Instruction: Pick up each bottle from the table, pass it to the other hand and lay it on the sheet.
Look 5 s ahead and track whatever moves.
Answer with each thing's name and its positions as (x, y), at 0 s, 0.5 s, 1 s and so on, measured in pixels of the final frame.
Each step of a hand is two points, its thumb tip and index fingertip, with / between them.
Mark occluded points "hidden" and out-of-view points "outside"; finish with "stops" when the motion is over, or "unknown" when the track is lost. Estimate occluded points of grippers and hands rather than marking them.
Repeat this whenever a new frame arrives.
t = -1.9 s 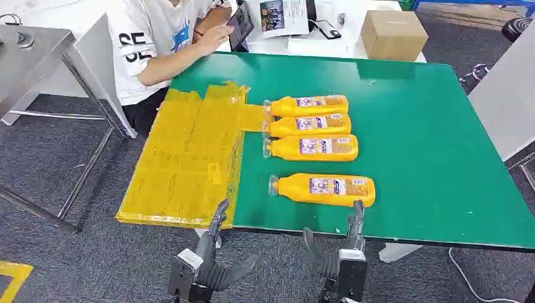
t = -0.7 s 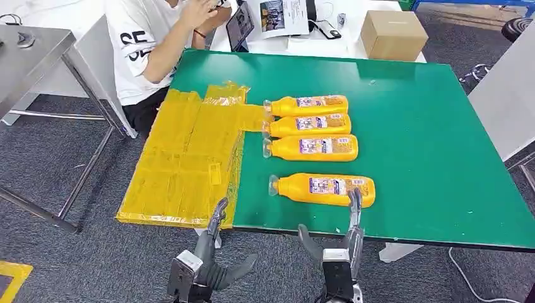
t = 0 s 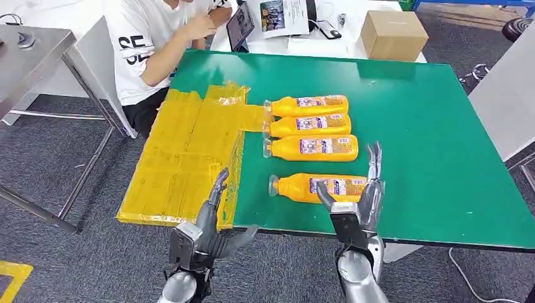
orange detergent bottle: (324, 189) (324, 189) (324, 189) (325, 189) (325, 187) (326, 184) (331, 184) stops
left robot hand: (256, 226)/(227, 169) (257, 223)/(228, 167) (253, 224)/(227, 170) (253, 226)/(228, 173) (253, 227)/(229, 175) (254, 228)/(231, 177) (255, 228)/(232, 179) (255, 229)/(232, 179) stops
right robot hand: (319, 182)/(370, 145) (315, 183)/(362, 144) (303, 203)/(327, 160) (309, 199)/(328, 156) (309, 196)/(324, 153) (310, 194)/(319, 153) (318, 196)/(323, 154) (321, 197)/(324, 154) (320, 192)/(323, 148) (320, 189)/(322, 142) (324, 191)/(325, 144)
human hand on the left: (209, 18)/(215, 29) (224, 37)/(236, 38) (226, 34)/(239, 33) (223, 36)/(235, 37) (222, 38)/(233, 41) (221, 39)/(231, 43) (221, 39)/(230, 42) (221, 38)/(231, 41) (223, 38)/(234, 40) (224, 37)/(236, 38) (225, 36)/(238, 37)

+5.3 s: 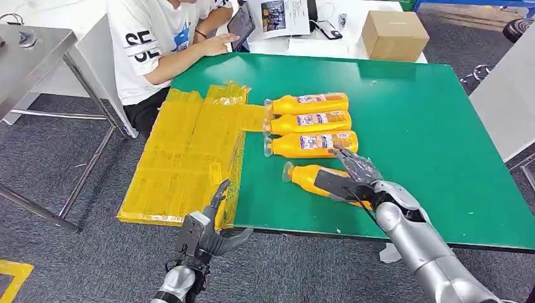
orange detergent bottle: (336, 184) (336, 185) (336, 185) (335, 185) (332, 184) (340, 168) (351, 148) (351, 137) (309, 160) (268, 183) (241, 202)
orange detergent bottle: (312, 145) (312, 145) (312, 145) (312, 145) (312, 145) (312, 145) (312, 145) (313, 148) (319, 165) (325, 182) (328, 188)
right robot hand: (329, 196)/(330, 150) (353, 217)/(354, 173) (355, 219)/(357, 175) (352, 215)/(354, 175) (348, 213)/(351, 177) (346, 200)/(362, 166) (346, 184)/(376, 151) (338, 175)/(379, 144) (304, 197)/(337, 163) (269, 219)/(294, 183) (246, 240)/(266, 199)
human hand on the left: (226, 36)/(239, 38) (225, 35)/(237, 36) (227, 34)/(239, 35) (226, 34)/(239, 36) (224, 34)/(233, 39) (240, 65)/(249, 73) (262, 103)/(271, 115) (273, 127)/(282, 141) (244, 94)/(253, 105) (215, 60)/(225, 70) (176, 19)/(184, 23)

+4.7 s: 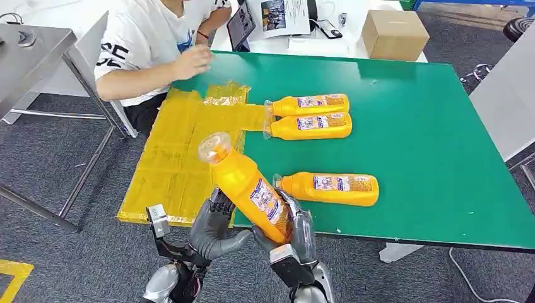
orange detergent bottle: (251, 193) (234, 208) (224, 224) (224, 226) (223, 228) (223, 228) (210, 209) (175, 164) (155, 140) (161, 148) (167, 160)
left robot hand: (251, 232)/(232, 178) (247, 233)/(237, 170) (237, 238)/(229, 180) (238, 238)/(230, 191) (239, 238)/(231, 202) (240, 239)/(232, 205) (230, 218)/(211, 188) (197, 172)/(171, 143) (172, 155)/(167, 118) (174, 165)/(179, 130) (181, 175)/(189, 141)
right robot hand: (255, 228)/(277, 191) (240, 248)/(258, 204) (227, 258)/(240, 216) (227, 259)/(240, 218) (227, 261)/(240, 220) (225, 261)/(240, 215) (232, 251)/(248, 200) (260, 229)/(267, 174) (287, 215)/(285, 157) (294, 209)/(299, 148) (289, 211)/(291, 151)
human hand on the left: (203, 47)/(213, 55) (157, 0)/(165, 1) outside outside (194, 30)/(201, 39) (194, 31)/(202, 39) stops

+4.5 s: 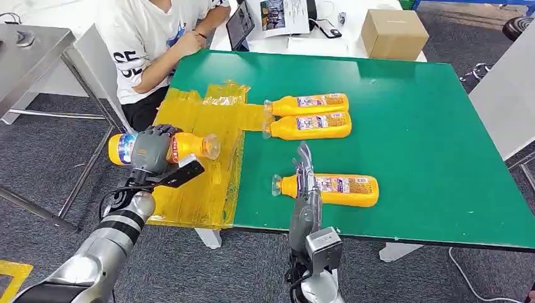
orange detergent bottle: (161, 148) (167, 160) (173, 171) (176, 176) (176, 176) (178, 175) (186, 126) (196, 93) (199, 88) stops
orange detergent bottle: (328, 188) (328, 188) (328, 188) (328, 188) (328, 188) (328, 188) (328, 188) (328, 188) (328, 188) (327, 184) (326, 177)
left robot hand: (174, 165)/(179, 130) (181, 175)/(189, 141) (188, 185)/(199, 153) (194, 191)/(206, 155) (204, 191)/(208, 153) (156, 145)/(145, 112) (150, 148)/(114, 114) (170, 169)/(125, 130) (184, 179)/(141, 136) (189, 180)/(150, 137) (196, 181)/(159, 138)
right robot hand: (294, 209)/(299, 148) (289, 211)/(291, 151) (284, 213)/(282, 154) (282, 215)/(277, 156) (279, 218)/(273, 159) (256, 217)/(264, 164) (276, 208)/(294, 157) (311, 201)/(329, 155) (326, 202)/(342, 161) (329, 201)/(342, 161) (334, 197)/(342, 157)
human hand on the left: (196, 33)/(206, 41) (196, 33)/(206, 41) (196, 32)/(206, 40) (181, 39)/(187, 46) (150, 114)/(135, 124) (141, 145)/(130, 159) (153, 112)/(150, 129) (164, 86)/(163, 103) (157, 111)/(152, 124) (151, 132)/(144, 144) (153, 133)/(147, 147)

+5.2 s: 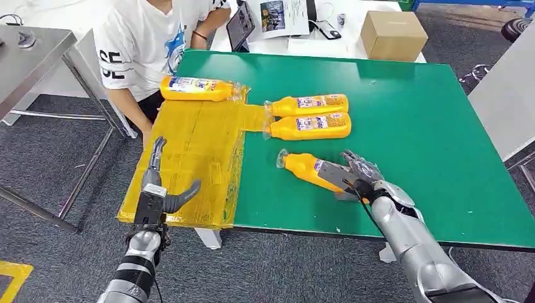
orange detergent bottle: (326, 174) (326, 154) (327, 133) (326, 121) (298, 149) (253, 182) (236, 196) (230, 204) (223, 197) (216, 187) (206, 174)
orange detergent bottle: (309, 126) (309, 126) (309, 126) (309, 126) (309, 126) (313, 143) (319, 175) (317, 190) stops
left robot hand: (198, 182)/(163, 138) (209, 185)/(177, 140) (221, 189)/(190, 143) (236, 195)/(211, 145) (253, 210)/(239, 151) (255, 216)/(243, 157) (252, 217)/(248, 160) (246, 218)/(247, 173) (241, 207)/(238, 169) (237, 192)/(227, 163) (229, 180)/(212, 152)
right robot hand: (336, 196)/(343, 155) (332, 181)/(347, 140) (328, 165)/(350, 126) (323, 157)/(353, 118) (298, 183)/(326, 146) (259, 216)/(279, 174) (244, 232)/(260, 186) (234, 238)/(248, 194) (233, 237)/(243, 190) (234, 234)/(240, 185) (240, 226)/(243, 177)
human hand on the left: (154, 134)/(148, 148) (154, 134)/(148, 148) (154, 134)/(148, 148) (151, 120)/(148, 133) (193, 94)/(198, 106) (269, 131)/(274, 145) (270, 154)/(271, 170) (266, 162)/(263, 180) (225, 153)/(219, 170) (173, 139)/(166, 156) (154, 131)/(147, 145)

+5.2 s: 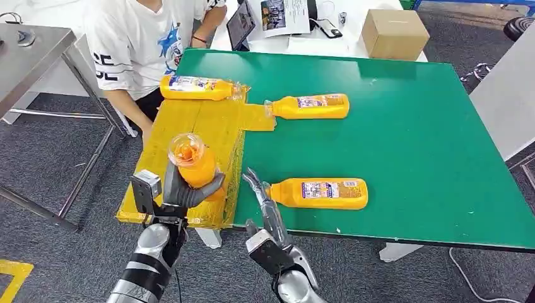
orange detergent bottle: (198, 167) (190, 155) (188, 151) (177, 167) (173, 173) (174, 175) (176, 176) (176, 176) (180, 141) (187, 117) (191, 106)
left robot hand: (222, 175)/(199, 146) (206, 170)/(199, 134) (195, 171)/(207, 134) (185, 184)/(200, 155) (182, 188)/(196, 160) (197, 194)/(205, 158) (209, 195)/(213, 156) (170, 145)/(128, 110) (152, 151)/(92, 120) (164, 160)/(110, 127) (179, 165)/(132, 129)
right robot hand: (249, 222)/(244, 174) (272, 214)/(274, 155) (290, 206)/(296, 138) (291, 206)/(294, 138) (288, 208)/(287, 141) (282, 209)/(277, 146) (277, 209)/(269, 150) (253, 202)/(268, 149) (285, 199)/(302, 157) (303, 205)/(313, 161) (316, 206)/(318, 162)
human hand on the left: (154, 131)/(147, 145) (154, 131)/(147, 145) (154, 131)/(147, 145) (153, 131)/(146, 145) (153, 131)/(146, 145) (153, 131)/(146, 145) (152, 133)/(142, 149) (146, 137)/(130, 149) (156, 119)/(142, 133) (157, 100)/(150, 125) (152, 131)/(143, 151)

